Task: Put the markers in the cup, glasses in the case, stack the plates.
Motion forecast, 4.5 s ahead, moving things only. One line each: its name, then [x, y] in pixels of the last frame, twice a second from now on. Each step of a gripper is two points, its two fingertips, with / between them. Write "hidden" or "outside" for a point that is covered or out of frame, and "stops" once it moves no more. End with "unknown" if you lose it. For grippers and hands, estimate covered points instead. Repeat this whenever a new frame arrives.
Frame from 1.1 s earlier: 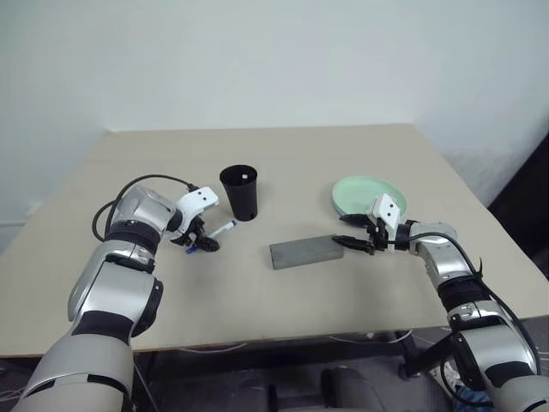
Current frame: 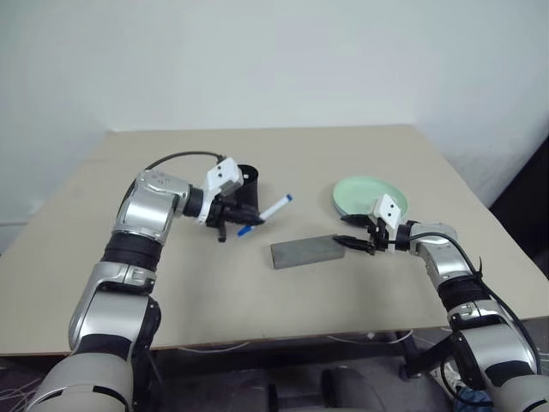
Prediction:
white marker with blue cap: [264, 215] [261, 170] [243, 142] hidden hidden [238, 191] stops
left gripper: [260, 216]/[264, 221] [256, 171]/[262, 175] [238, 143]/[247, 146] [231, 138]/[250, 147] [222, 130]/[243, 141] [223, 158]/[242, 171] [241, 212]/[257, 227] [248, 222]/[264, 235] [243, 222]/[259, 235] [237, 222]/[254, 235]
right gripper: [340, 218]/[332, 238] [341, 218]/[333, 238] [341, 218]/[334, 238] [341, 218]/[334, 238] [341, 215]/[334, 234] [348, 212]/[341, 230] [369, 218]/[361, 235] [388, 230]/[379, 245] stops

